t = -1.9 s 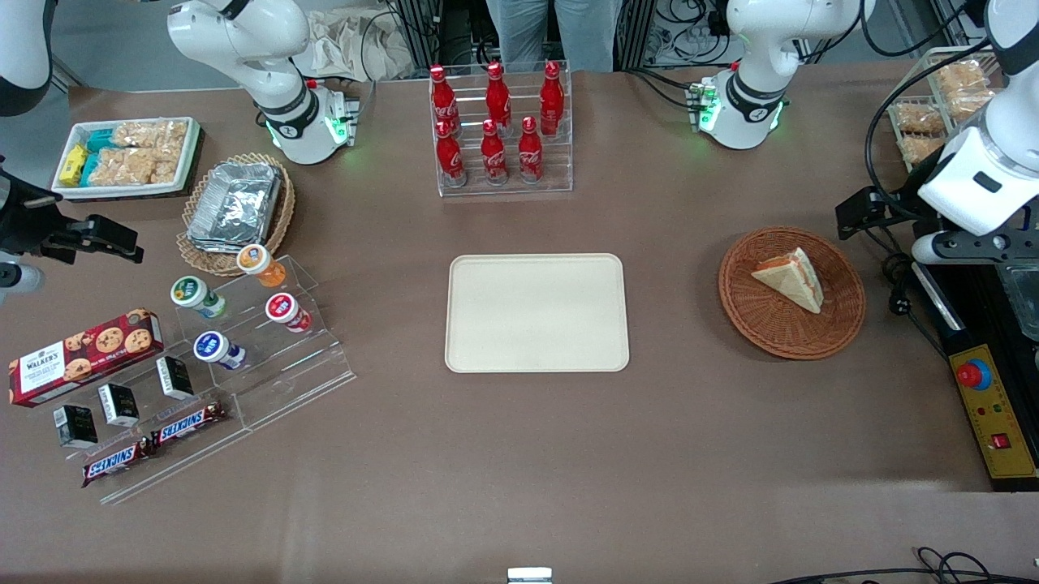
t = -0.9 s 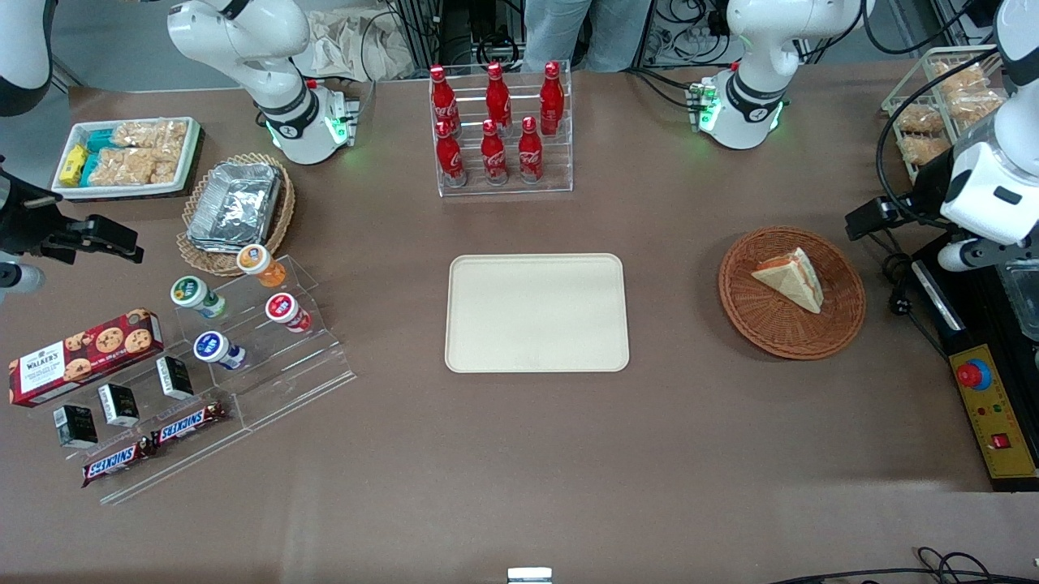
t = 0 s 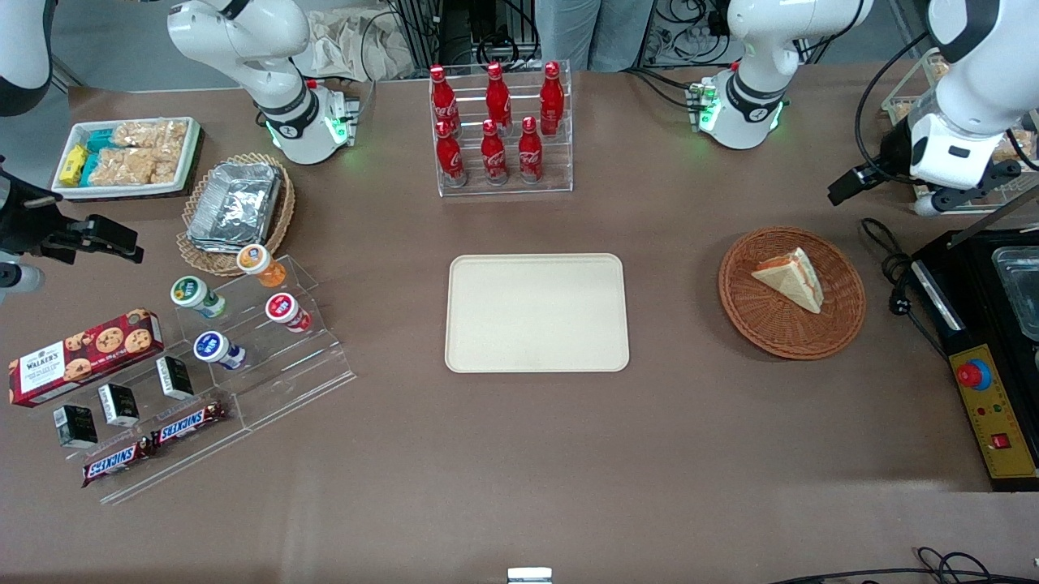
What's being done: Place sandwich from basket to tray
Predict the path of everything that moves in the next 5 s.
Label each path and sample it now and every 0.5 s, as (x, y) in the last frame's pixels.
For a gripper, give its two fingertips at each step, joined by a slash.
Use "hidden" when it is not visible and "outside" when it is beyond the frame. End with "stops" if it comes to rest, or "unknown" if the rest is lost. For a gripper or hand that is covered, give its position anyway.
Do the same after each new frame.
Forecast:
gripper: (834, 202)/(880, 180) (828, 215)/(870, 190) (817, 230)/(856, 205) (806, 240)/(842, 217) (797, 254)/(831, 231) (789, 265)/(822, 241) (781, 271)/(811, 247) (778, 272)/(807, 246) (773, 277)/(801, 252) (772, 280)/(797, 256) (774, 278)/(792, 261)

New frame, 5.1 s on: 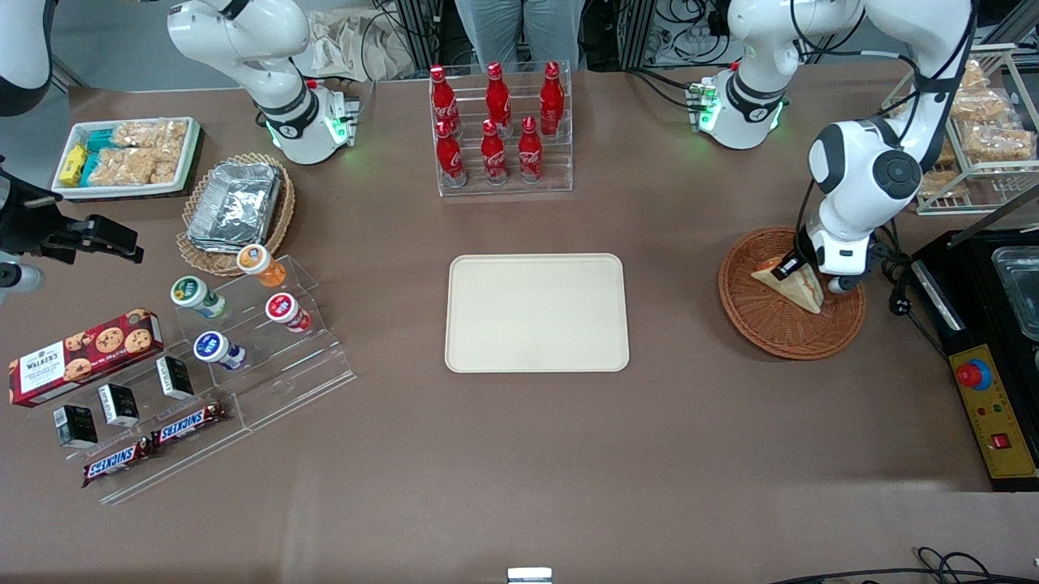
triangular sandwich: (791, 279) (800, 282) (805, 284) (775, 289) (743, 295) (709, 296) (673, 296) (645, 297) (630, 302) (619, 306) (616, 307)
gripper: (776, 277)/(790, 264) (788, 278)/(797, 269) (794, 276)/(801, 270) (773, 280)/(782, 275) (727, 280)/(737, 276) (694, 279)/(705, 276) (656, 277)/(667, 275) (632, 271)/(643, 271) (618, 277)/(629, 277) (609, 280)/(619, 281) (609, 284)/(619, 285)

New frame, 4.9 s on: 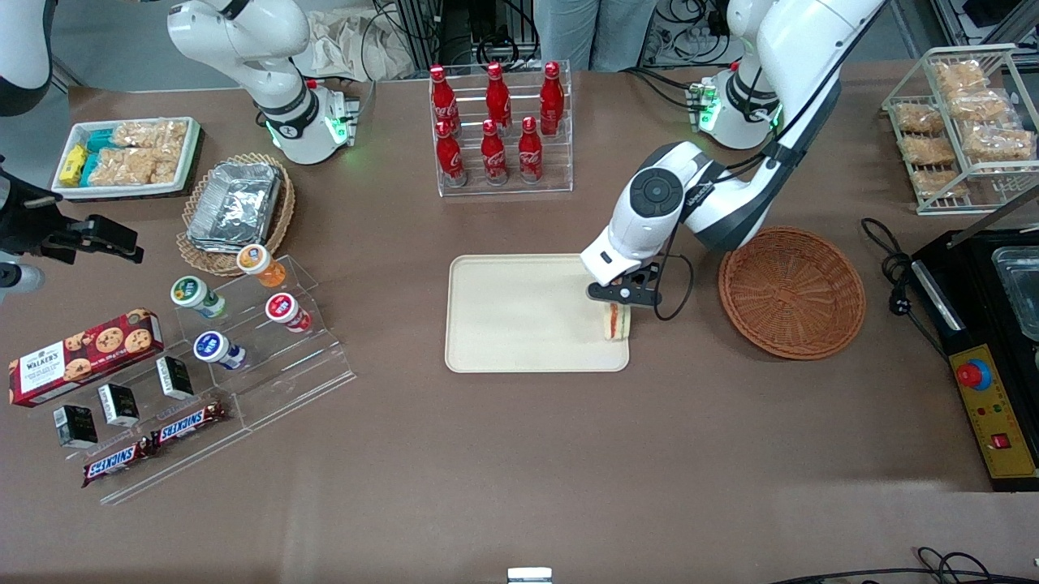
gripper: (609, 282)/(619, 284) (607, 285)/(617, 286) (604, 283)/(614, 285) (602, 282)/(611, 284) (591, 281)/(627, 288) (588, 282)/(629, 289) (584, 299)/(628, 303) (606, 313)/(653, 311) (646, 310)/(698, 307) (700, 309)/(756, 302) (744, 314)/(800, 303)

